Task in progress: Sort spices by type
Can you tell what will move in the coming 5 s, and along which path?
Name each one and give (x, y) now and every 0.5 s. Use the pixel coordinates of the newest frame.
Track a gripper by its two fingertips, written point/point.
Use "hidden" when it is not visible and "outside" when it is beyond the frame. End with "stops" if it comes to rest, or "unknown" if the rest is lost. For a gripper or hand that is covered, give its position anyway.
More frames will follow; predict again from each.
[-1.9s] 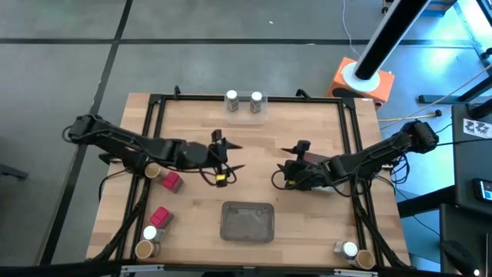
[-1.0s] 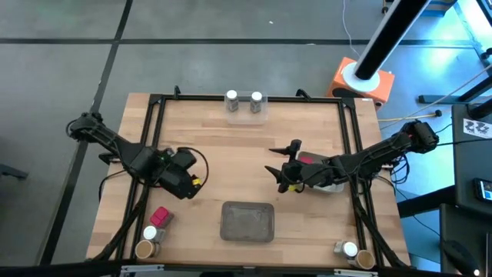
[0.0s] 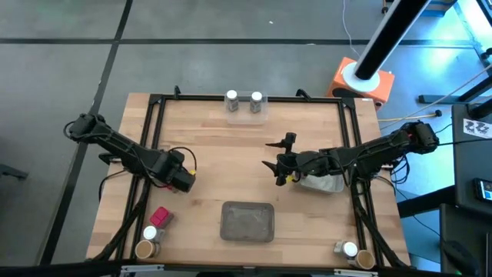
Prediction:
red-lidded spice tin: (173, 182) (173, 182) (173, 185) (174, 187) (174, 188) (178, 186) hidden hidden hidden (246, 174) (246, 174)
robot's left gripper: (166, 172)/(178, 179) (168, 174)/(179, 181) (172, 176)/(183, 184) (171, 176)/(182, 185) (169, 182)/(180, 190) (182, 181)/(188, 188) (209, 166)/(214, 174) (234, 162)/(236, 171) (244, 166)/(245, 176) (247, 165)/(248, 178) (240, 162)/(241, 178)
robot's right gripper: (262, 161)/(266, 145) (262, 161)/(266, 145) (262, 161)/(266, 145) (262, 161)/(266, 145) (262, 161)/(266, 145) (263, 163)/(266, 147) (267, 179)/(268, 162) (268, 181)/(270, 165) stops

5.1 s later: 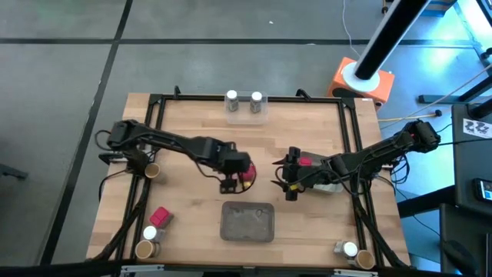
red-lidded spice tin: (246, 174) (246, 174) (246, 174) (246, 174) (248, 173) (267, 169) (297, 163) (313, 162) (320, 164) stops
robot's right gripper: (271, 180)/(273, 164) (260, 181)/(262, 165) (247, 176)/(248, 161) (246, 178)/(247, 164) (247, 176)/(248, 166) (265, 171)/(267, 160) (301, 165)/(306, 155) (321, 167)/(328, 157) (321, 169)/(330, 163) (319, 169)/(329, 165) (315, 169)/(325, 165)

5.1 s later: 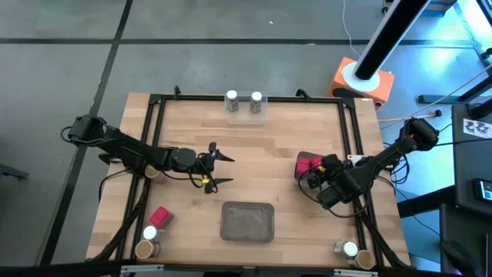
robot's left gripper: (235, 162)/(234, 179) (235, 162)/(234, 179) (235, 162)/(234, 179) (235, 162)/(234, 179) (235, 162)/(234, 179) (235, 165)/(233, 182) (238, 164)/(237, 181) (237, 159)/(238, 178) (217, 179)/(221, 197) (174, 196)/(186, 209) (158, 204)/(172, 216)
robot's right gripper: (314, 169)/(325, 165) (313, 169)/(324, 164) (324, 174)/(335, 166) (326, 173)/(337, 166) (321, 174)/(331, 167) (319, 174)/(329, 165) (287, 184)/(293, 172) (278, 176)/(282, 163) (268, 178)/(270, 163) (263, 169)/(265, 155) (266, 173)/(268, 159)

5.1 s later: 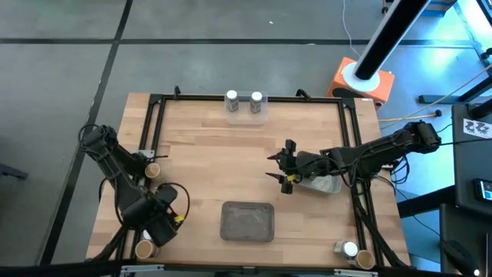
robot's left gripper: (156, 204)/(170, 216) (157, 207)/(169, 219) (154, 208)/(166, 220) (158, 210)/(167, 221) (163, 210)/(169, 219) (188, 186)/(192, 196) (208, 164)/(211, 174) (229, 165)/(230, 175) (235, 166)/(236, 178) (233, 165)/(234, 180) (216, 168)/(216, 183)
robot's right gripper: (266, 173)/(268, 159) (265, 172)/(267, 158) (265, 172)/(267, 158) (265, 172)/(267, 158) (265, 172)/(267, 158) (265, 177)/(266, 164) (266, 189)/(267, 175) stops

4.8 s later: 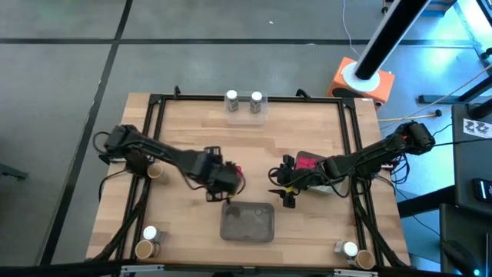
red-lidded spice tin: (234, 175) (234, 175) (234, 175) (234, 175) (234, 175) (234, 175) (241, 174) (273, 171) (309, 169) (327, 174) (328, 169)
robot's right gripper: (269, 190)/(269, 177) (262, 186)/(264, 172) (248, 175)/(251, 162) (237, 181)/(237, 164) (235, 180)/(235, 165) (232, 183)/(232, 169) (235, 180)/(236, 169) (266, 176)/(269, 164) (305, 177)/(311, 167) (326, 179)/(335, 172) (327, 172)/(337, 168)

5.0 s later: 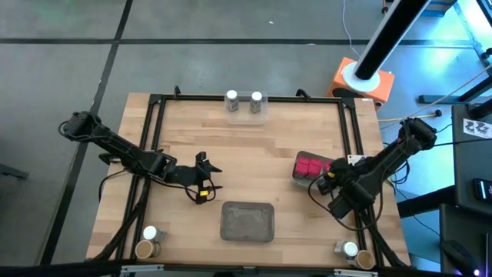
robot's left gripper: (223, 172)/(223, 187) (223, 172)/(223, 187) (223, 172)/(223, 187) (222, 173)/(223, 187) (227, 172)/(227, 186) (232, 180)/(232, 196) (229, 195)/(229, 211) (193, 178)/(199, 192) (185, 165)/(195, 182) (188, 158)/(195, 176) (165, 157)/(174, 172)
robot's right gripper: (327, 172)/(337, 168) (323, 170)/(332, 166) (321, 171)/(333, 165) (315, 177)/(326, 167) (294, 192)/(300, 178) (285, 189)/(291, 174) (276, 187)/(281, 172) (273, 184)/(277, 169) stops

